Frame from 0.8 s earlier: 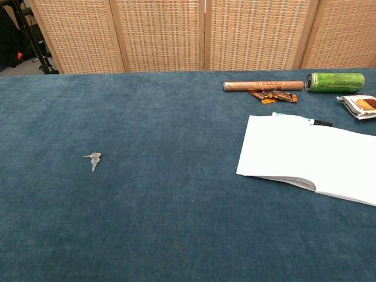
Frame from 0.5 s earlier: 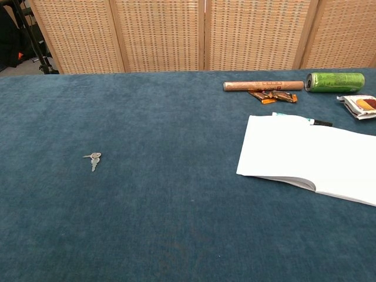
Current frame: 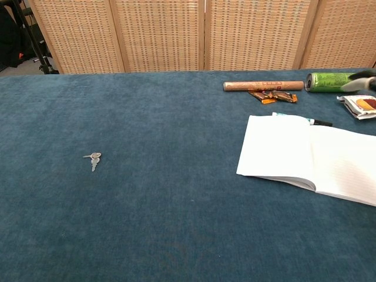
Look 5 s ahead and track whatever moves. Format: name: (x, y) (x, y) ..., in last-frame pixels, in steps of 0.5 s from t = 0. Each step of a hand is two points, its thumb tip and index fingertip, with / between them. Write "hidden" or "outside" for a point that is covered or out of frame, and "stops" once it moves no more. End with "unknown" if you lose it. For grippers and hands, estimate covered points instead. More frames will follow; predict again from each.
white and yellow notebook: (313, 157) (313, 157) (313, 157) (313, 157) (313, 157) (315, 152) (321, 146) (333, 137) (352, 132) (364, 136) (367, 141)
teal marker with black cap: (303, 119) (303, 119) (303, 119) (303, 119) (303, 119) (303, 115) (303, 111) stops
five-fingered robot hand: (375, 144)/(342, 88) (295, 189)/(258, 124) (286, 187)/(252, 132) (277, 185)/(246, 139) (277, 184)/(247, 140) (278, 174)/(251, 137) (286, 154)/(261, 129) (318, 133)/(301, 112) (357, 137)/(354, 112) (374, 150)/(375, 120) outside

